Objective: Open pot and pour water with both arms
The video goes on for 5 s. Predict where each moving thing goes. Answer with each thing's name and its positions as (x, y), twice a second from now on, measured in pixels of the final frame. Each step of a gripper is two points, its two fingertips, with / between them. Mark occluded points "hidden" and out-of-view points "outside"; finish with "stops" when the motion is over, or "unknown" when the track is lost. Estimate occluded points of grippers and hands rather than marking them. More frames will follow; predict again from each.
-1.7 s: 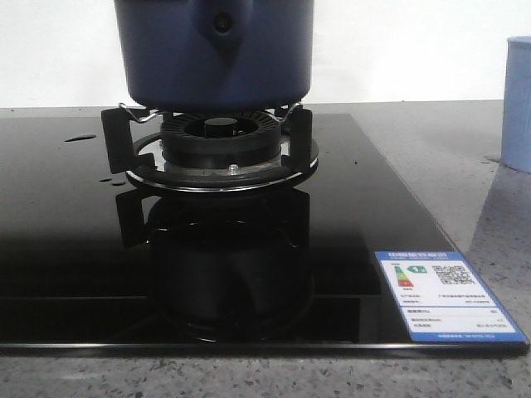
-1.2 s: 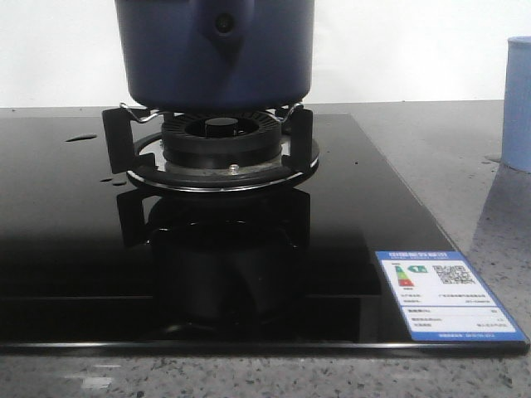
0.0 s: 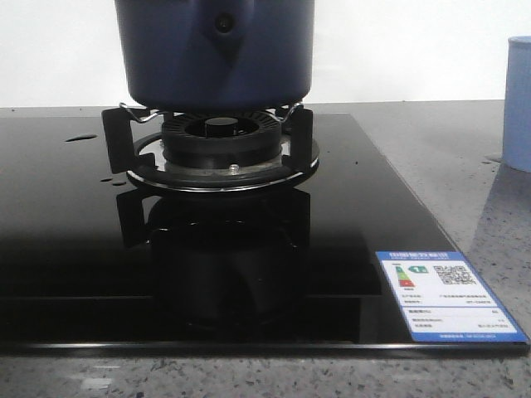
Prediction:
light blue cup: (518, 106) (519, 105) (520, 104) (519, 100) (513, 84) hidden hidden hidden hidden hidden hidden
right gripper: outside outside outside (507, 86)/(525, 81) (505, 70)/(522, 66) outside outside outside outside outside outside

